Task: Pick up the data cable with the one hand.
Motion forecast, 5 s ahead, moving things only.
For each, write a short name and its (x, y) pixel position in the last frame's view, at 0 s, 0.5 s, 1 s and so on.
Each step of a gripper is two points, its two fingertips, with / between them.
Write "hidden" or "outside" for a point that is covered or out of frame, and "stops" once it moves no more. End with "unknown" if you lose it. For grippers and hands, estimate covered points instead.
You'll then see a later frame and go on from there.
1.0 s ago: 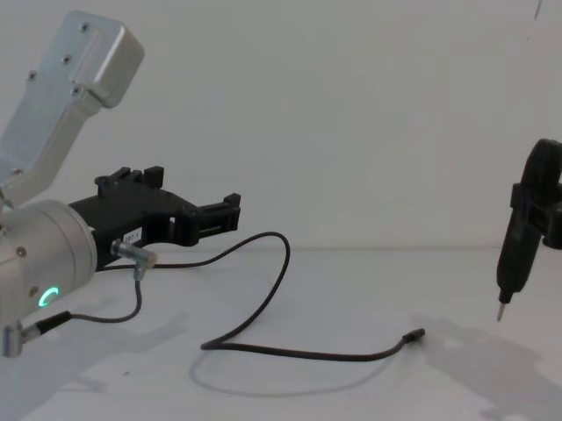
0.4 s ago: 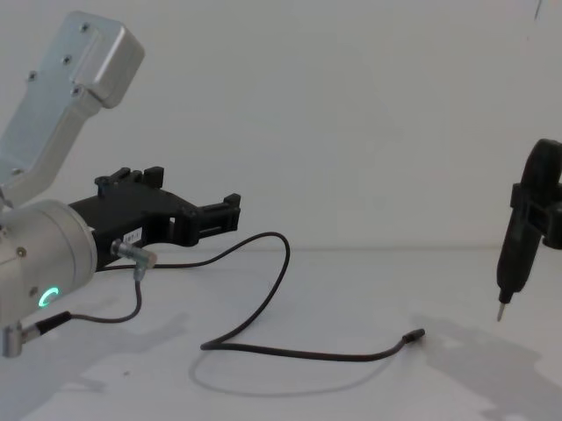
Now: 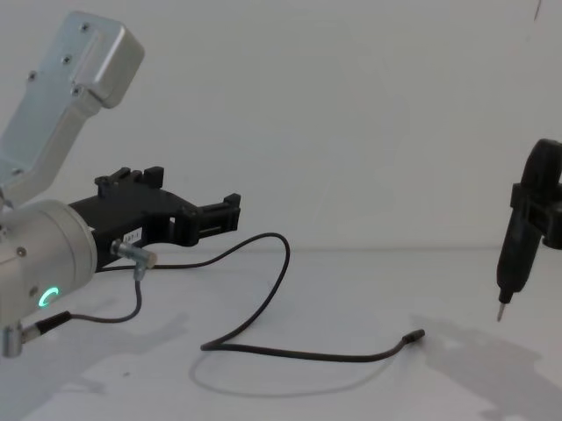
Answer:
left gripper: (234, 213)/(156, 178) (234, 213)/(156, 178) (220, 218)/(140, 191) (228, 232)/(152, 202) (252, 246)/(182, 209) (297, 276)/(236, 226) (331, 316)/(272, 257) (360, 357)/(302, 290) (374, 374)/(315, 305) (378, 379)/(328, 321) (369, 368)/(335, 328)

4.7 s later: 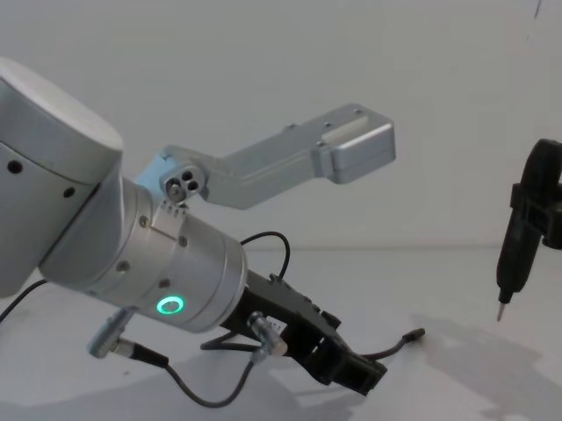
black data cable: (260, 310) (256, 308) (251, 306) (250, 297) (257, 288) (268, 279) (272, 276) stops
black voltage tester pen: (527, 224) (529, 212) (532, 200) (537, 130) (531, 78) (521, 71) (518, 82) (516, 90) (518, 95) (517, 99) (514, 103)
left gripper: (377, 378)/(333, 327) (364, 362)/(336, 329) (351, 345)/(340, 331) (338, 312)/(332, 302) (346, 287)/(340, 278) (366, 271)/(360, 261) (372, 267)/(366, 256) (376, 264)/(370, 253) stops
right gripper: (517, 198)/(537, 192) (520, 186)/(540, 181) (524, 174)/(543, 169) (534, 98)/(553, 96) (533, 34)/(551, 37) (520, 27)/(536, 31) (515, 40)/(532, 43) (513, 50)/(529, 53) (513, 56)/(529, 59) (511, 60)/(527, 62) (508, 65)/(524, 68)

